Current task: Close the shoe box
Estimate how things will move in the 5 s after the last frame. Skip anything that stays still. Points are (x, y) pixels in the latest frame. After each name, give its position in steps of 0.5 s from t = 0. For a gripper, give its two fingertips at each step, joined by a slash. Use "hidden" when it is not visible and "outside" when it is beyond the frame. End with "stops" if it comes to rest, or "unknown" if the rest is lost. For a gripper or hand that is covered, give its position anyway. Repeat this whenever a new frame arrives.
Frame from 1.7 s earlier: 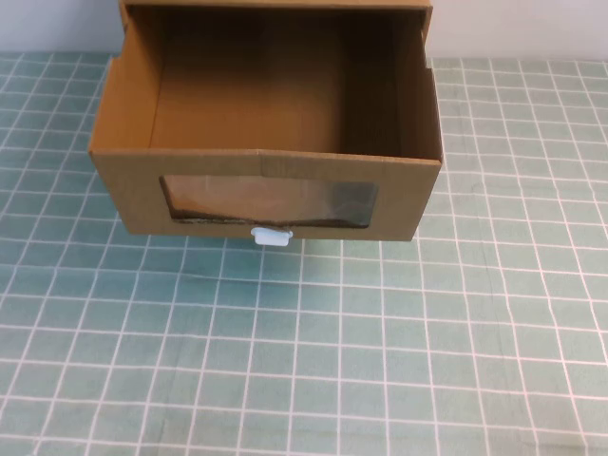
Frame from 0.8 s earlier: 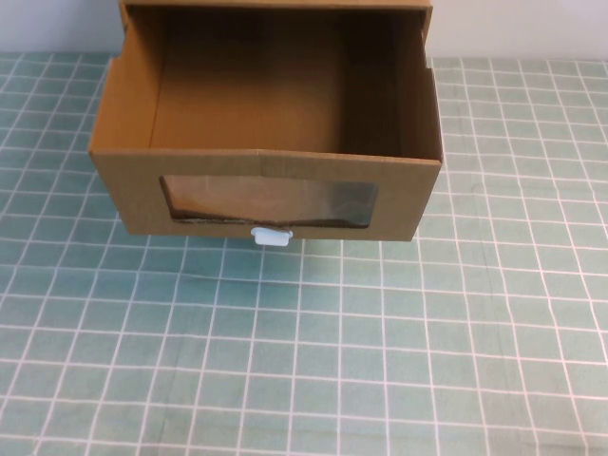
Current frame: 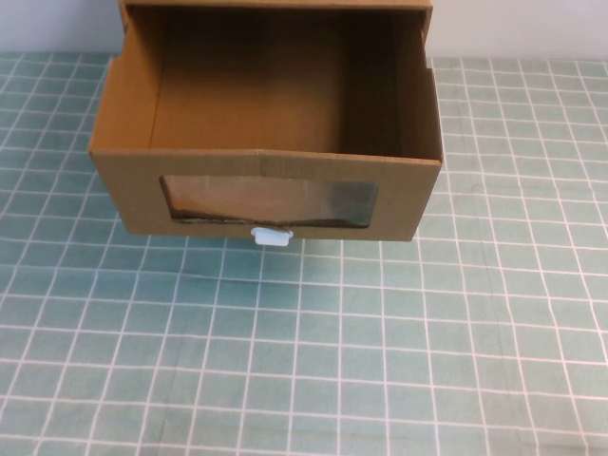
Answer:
right gripper: outside outside outside outside outside outside outside outside outside (342, 196)/(343, 186) (292, 174)/(295, 166)

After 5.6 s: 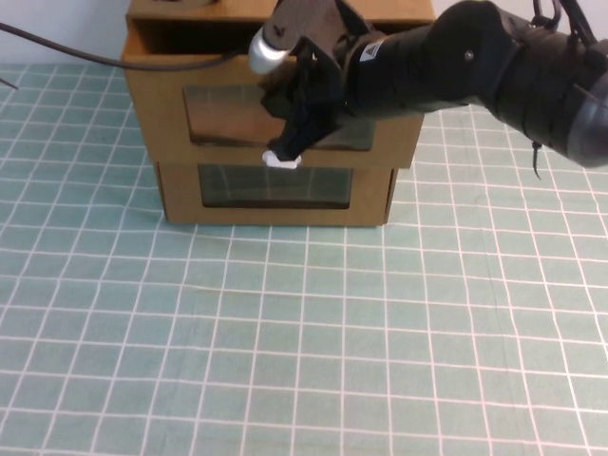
brown cardboard shoe box drawer: (275, 95) (271, 86) (270, 82) (270, 81) (272, 80) (276, 77) (277, 77) (276, 69) stops
right gripper: (264, 104)/(267, 96) (254, 80)/(257, 72) (229, 109)/(233, 101) (222, 133)/(227, 125) (232, 129)/(236, 121) (236, 109)/(240, 102) (220, 113)/(224, 105) (286, 57)/(283, 50) outside outside outside

